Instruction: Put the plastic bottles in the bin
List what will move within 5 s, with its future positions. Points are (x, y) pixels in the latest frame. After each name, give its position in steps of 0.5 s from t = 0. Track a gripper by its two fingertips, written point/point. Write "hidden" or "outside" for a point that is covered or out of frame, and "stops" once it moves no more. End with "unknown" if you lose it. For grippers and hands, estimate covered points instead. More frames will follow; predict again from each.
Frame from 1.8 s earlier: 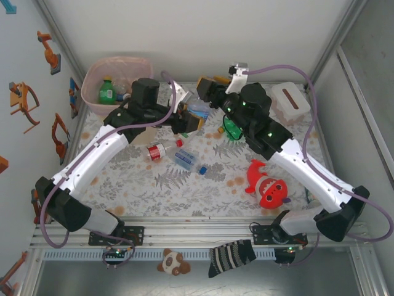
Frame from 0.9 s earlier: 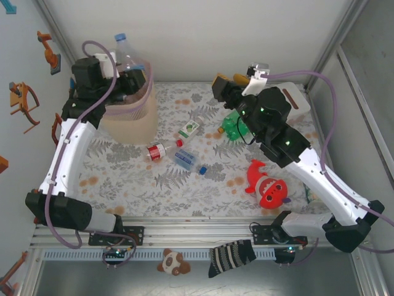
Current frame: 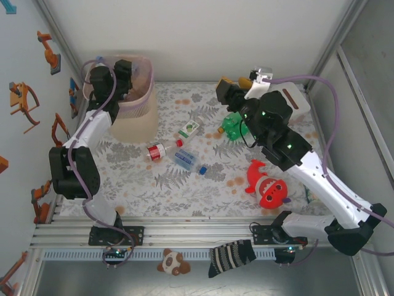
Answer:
clear bottle with light blue label: (123, 71) (137, 83) stops
robot's left gripper: (132, 72)/(132, 64) (133, 72)/(133, 57) (124, 64)/(126, 51) (120, 66)/(129, 57) (121, 83)/(134, 79) (124, 90)/(137, 87) stops
robot's right gripper: (222, 78)/(239, 79) (223, 79)/(239, 79) (224, 80)/(241, 81) (235, 90)/(252, 92) (252, 109)/(265, 114) (261, 114)/(270, 122) (256, 117)/(263, 126) (254, 118)/(258, 126) (255, 117)/(257, 123) (254, 116)/(256, 122) (254, 121)/(256, 127)

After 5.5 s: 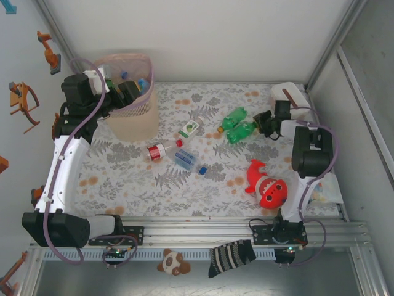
green bottle with yellow cap: (241, 131) (237, 123) (228, 116) (209, 116) (199, 118) (196, 120) (196, 120) (186, 109) (151, 82) (135, 75) (128, 80)
robot's left gripper: (126, 90)/(138, 87) (134, 90)/(146, 88) (147, 87)/(159, 93) (176, 99)/(182, 115) (196, 109)/(198, 128) (199, 115)/(201, 130) (199, 115)/(201, 128) (189, 106)/(194, 118) (149, 79)/(160, 87) (124, 68)/(137, 71) (126, 82)/(138, 83)
robot's right gripper: (255, 120)/(256, 125) (256, 101)/(259, 106) (232, 89)/(236, 88) (206, 90)/(208, 86) (195, 93)/(197, 88) (192, 96)/(194, 90) (192, 96)/(194, 90) (198, 103)/(205, 87) (206, 99)/(217, 84) stops

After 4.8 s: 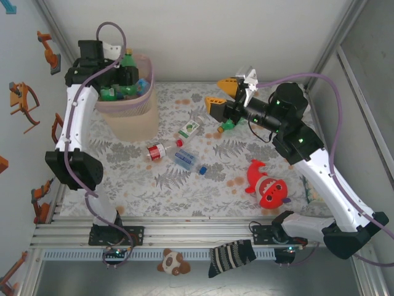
clear bottle with light blue label: (138, 84) (139, 83) (143, 85) (145, 90) stops
green bottle with yellow cap: (129, 75) (128, 87) (129, 95) (125, 97) stops
small clear bottle with dark blue label: (188, 161) (188, 161) (188, 161) (188, 161) (188, 161) (188, 161) (188, 161) (188, 161) (188, 161) (192, 160) (196, 153)
robot's left gripper: (124, 74)/(137, 75) (126, 94)/(138, 95) (124, 104)/(136, 104) (116, 104)/(133, 104) (113, 95)/(131, 96) (112, 94)/(130, 96) (110, 94)/(130, 96) (111, 94)/(131, 96) (111, 94)/(131, 96) (115, 95)/(133, 97) (135, 101)/(150, 109)
robot's right gripper: (206, 99)/(217, 85) (206, 99)/(218, 85) (206, 99)/(217, 85) (206, 100)/(217, 86) (206, 96)/(220, 87) (201, 113)/(212, 105) (196, 152)/(204, 144) (189, 169)/(197, 159) (188, 170)/(195, 161) (193, 169)/(199, 161) (203, 158)/(204, 147)

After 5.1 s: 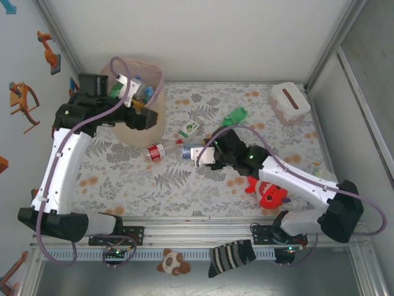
small clear bottle with dark blue label: (196, 152) (194, 151) (192, 150) (190, 150) (181, 140) (164, 118) (137, 88) (119, 84) (113, 90) (111, 94) (111, 95)
robot's left gripper: (144, 106)/(158, 116) (171, 135)/(179, 150) (181, 147)/(186, 161) (182, 150)/(185, 160) (177, 144)/(181, 154) (156, 120)/(164, 129) (129, 87)/(141, 94) (108, 77)/(120, 86) (100, 82)/(114, 92) (102, 80)/(120, 92) (108, 82)/(115, 85)
robot's right gripper: (204, 156)/(204, 145) (200, 151)/(195, 143) (195, 148)/(190, 141) (195, 149)/(189, 141) (199, 154)/(189, 139) (202, 158)/(195, 136) (202, 159)/(198, 135) (203, 159)/(199, 135) (201, 160)/(197, 136) (201, 160)/(197, 136) (200, 156)/(200, 132)

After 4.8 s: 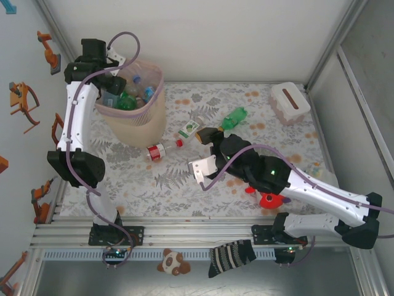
clear bottle with red label and cap: (163, 149) (163, 149) (163, 149) (163, 149) (163, 149) (163, 150) (164, 152) (168, 149) (174, 141) (176, 143) (174, 145)
robot's left gripper: (107, 78)/(120, 86) (107, 88)/(112, 90) (107, 89)/(113, 91) (104, 86)/(112, 88) (111, 96)/(121, 98) (113, 92)/(123, 94) (115, 94)/(125, 95) (121, 96)/(131, 98) (143, 106)/(153, 111) (163, 129)/(172, 139) (171, 142)/(178, 153)
robot's right gripper: (201, 159)/(198, 136) (201, 150)/(205, 125) (194, 143)/(204, 122) (192, 158)/(193, 139) (178, 155)/(174, 138) (169, 155)/(165, 139) (168, 157)/(164, 144) (174, 158)/(170, 146) (182, 144)/(179, 131) (184, 139)/(178, 128) (181, 141)/(174, 132)

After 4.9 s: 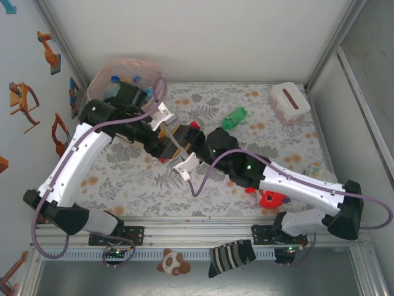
clear bottle with red label and cap: (174, 145) (173, 145) (170, 139) (149, 102) (131, 72) (128, 79) (130, 87) stops
robot's left gripper: (170, 141)/(178, 152) (173, 143)/(178, 153) (170, 139)/(175, 147) (148, 104)/(158, 111) (128, 73)/(139, 74) (127, 81)/(136, 76) (122, 87)/(136, 78) (124, 77)/(133, 72) (135, 82)/(138, 80) (132, 82)/(135, 80) (126, 85)/(131, 83)
robot's right gripper: (181, 140)/(174, 131) (182, 142)/(174, 133) (190, 144)/(179, 130) (199, 145)/(195, 125) (200, 146)/(199, 125) (200, 147)/(199, 126) (200, 147)/(199, 126) (200, 147)/(199, 126) (200, 147)/(199, 126) (201, 142)/(204, 119) (221, 106)/(242, 90)

